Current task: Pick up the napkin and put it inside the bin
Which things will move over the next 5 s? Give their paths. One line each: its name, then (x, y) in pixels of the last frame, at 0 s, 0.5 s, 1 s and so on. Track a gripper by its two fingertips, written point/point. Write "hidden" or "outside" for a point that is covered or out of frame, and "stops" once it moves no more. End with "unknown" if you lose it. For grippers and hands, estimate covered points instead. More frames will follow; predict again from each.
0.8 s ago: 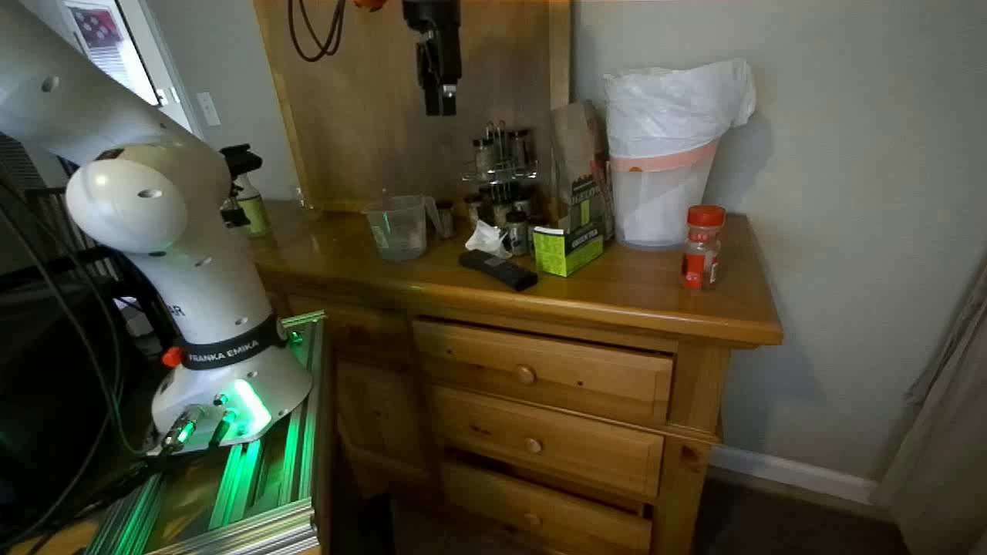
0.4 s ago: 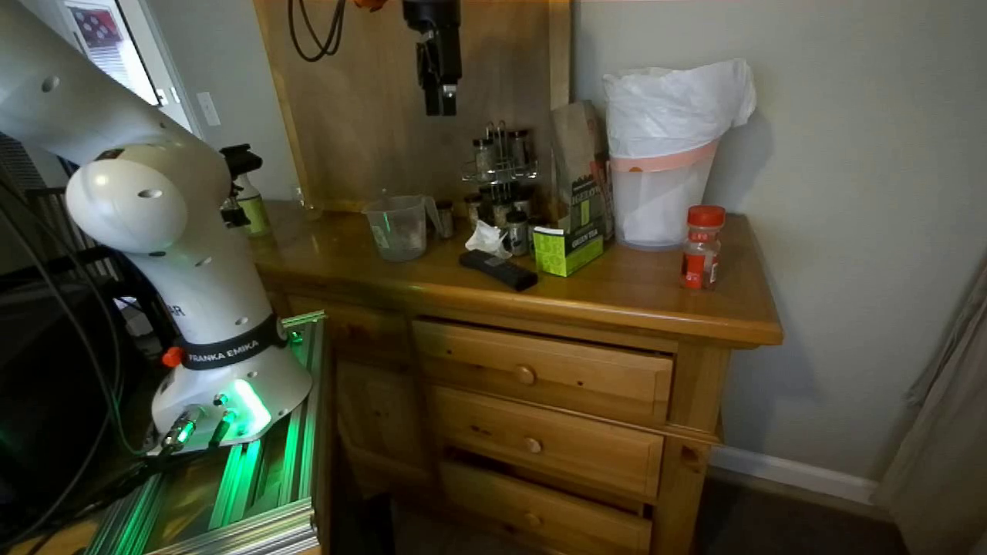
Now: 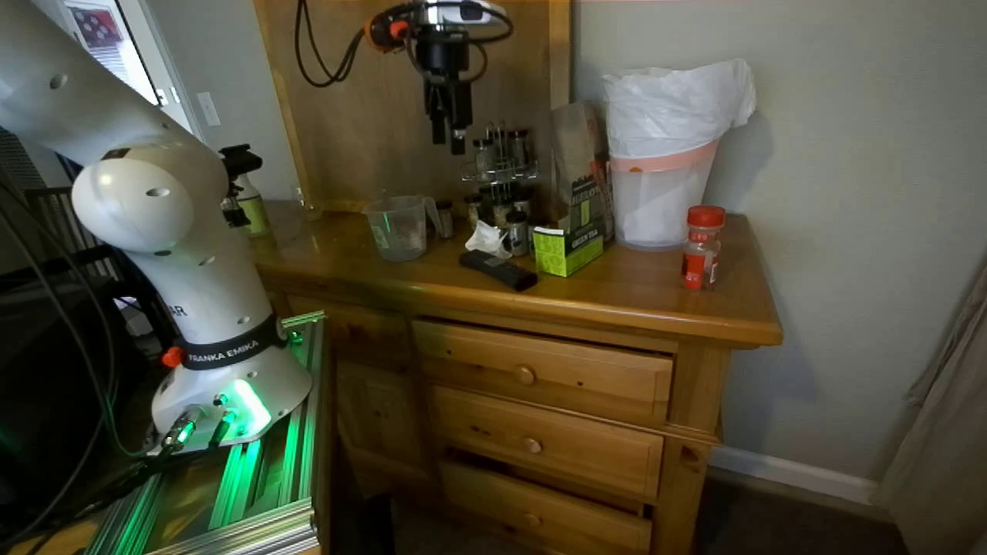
crumpled white napkin: (487, 239) (487, 239) (487, 239) (487, 239) (487, 239) (487, 239) (487, 240) (486, 235) (484, 224) (489, 173) (502, 139)
gripper: (459, 154)/(442, 146) (462, 217)/(446, 200) (477, 225)/(456, 208) (484, 243)/(463, 223) (496, 248)/(475, 229) (506, 258)/(483, 241) (507, 259)/(492, 250) (496, 245)/(494, 243) (493, 220)/(492, 219) (489, 183)/(488, 182) (505, 141)/(504, 141)

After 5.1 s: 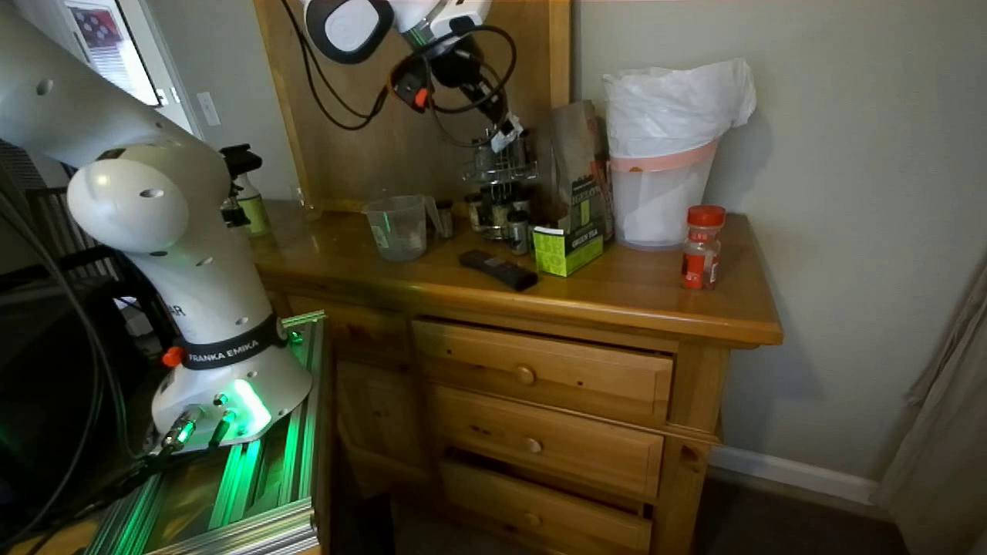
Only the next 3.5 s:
crumpled white napkin: (506, 134) (548, 45) (579, 30) (612, 21) (636, 23) (651, 28) (666, 29) hidden
gripper: (509, 131)/(508, 130) (552, 35)/(551, 35) (589, 20)/(588, 20) (610, 10)/(609, 10) (648, 6)/(647, 7) (654, 20)/(652, 20) (673, 10)/(663, 14) outside

